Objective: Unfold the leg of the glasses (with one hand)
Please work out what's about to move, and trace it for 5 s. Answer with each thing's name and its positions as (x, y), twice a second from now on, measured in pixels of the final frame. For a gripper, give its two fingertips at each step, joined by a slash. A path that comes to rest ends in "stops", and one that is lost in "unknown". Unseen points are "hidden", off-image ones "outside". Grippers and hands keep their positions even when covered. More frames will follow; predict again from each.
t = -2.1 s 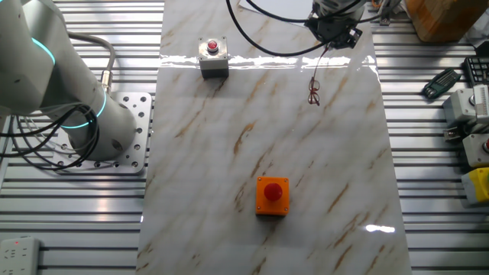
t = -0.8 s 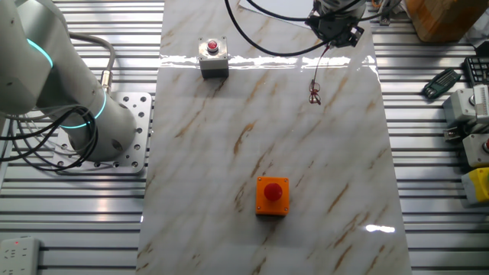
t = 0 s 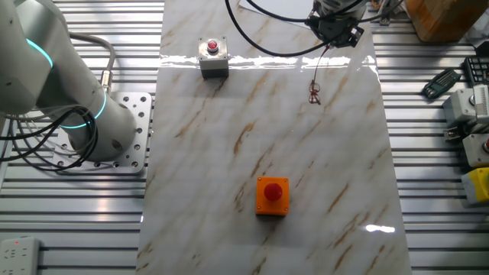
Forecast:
red-framed glasses: (316, 83) (315, 83) (316, 83) (316, 83) (323, 94) (331, 104) stops
gripper: (328, 46)/(329, 46) (328, 45)/(329, 46) (328, 46)/(329, 46) (328, 46)/(329, 46) (328, 46)/(329, 47) (328, 46)/(329, 46) (322, 43)/(336, 48) (326, 46)/(333, 49) (329, 57)/(332, 58) (334, 67)/(334, 67) (337, 70)/(337, 70)

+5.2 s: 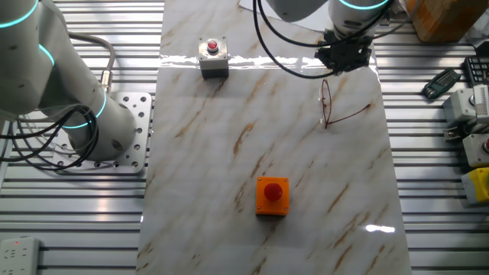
gripper: (337, 74)/(337, 74) (337, 83)/(337, 83) (340, 88)/(340, 88) (338, 92)/(338, 92) (338, 94)/(338, 94) (338, 94)/(338, 94) (335, 96)/(335, 96) stops

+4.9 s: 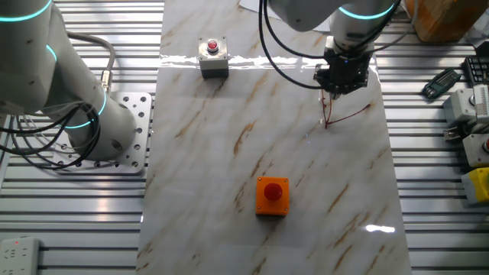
gripper: (335, 97)/(335, 97) (336, 97)/(336, 97) (337, 101)/(337, 101) (339, 101)/(339, 101) (342, 100)/(342, 100) (343, 101)/(343, 101) (342, 101)/(343, 101) (338, 103)/(345, 102) (336, 106)/(343, 105) (334, 109)/(341, 108) (333, 110)/(340, 109)

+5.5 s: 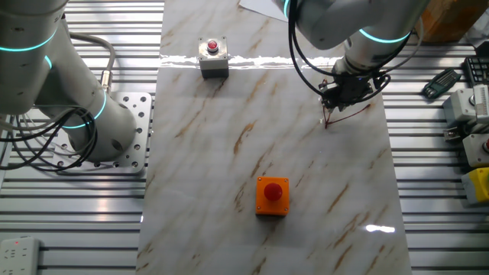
gripper: (331, 111)/(339, 110) (331, 112)/(338, 110) (329, 112)/(337, 111) (329, 113)/(336, 112) (328, 113)/(335, 112) (327, 114)/(334, 113) (328, 114)/(331, 113) (329, 114)/(329, 113) (328, 111)/(328, 111) (327, 109)/(327, 109) (322, 107)/(323, 107)

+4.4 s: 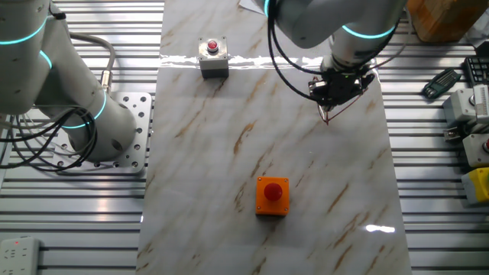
red-framed glasses: (329, 102) (325, 101) (322, 102) (318, 105) (317, 105) (317, 105) (316, 102) (316, 100) (316, 99) (317, 98) (317, 96)
gripper: (327, 109)/(328, 109) (323, 107)/(324, 107) (321, 109)/(322, 109) (322, 110)/(323, 110) (322, 108)/(323, 108) (323, 109)/(324, 109) (328, 102)/(329, 102) (331, 102)/(331, 102) (332, 101)/(333, 101) (336, 97)/(337, 97) (339, 95)/(340, 95)

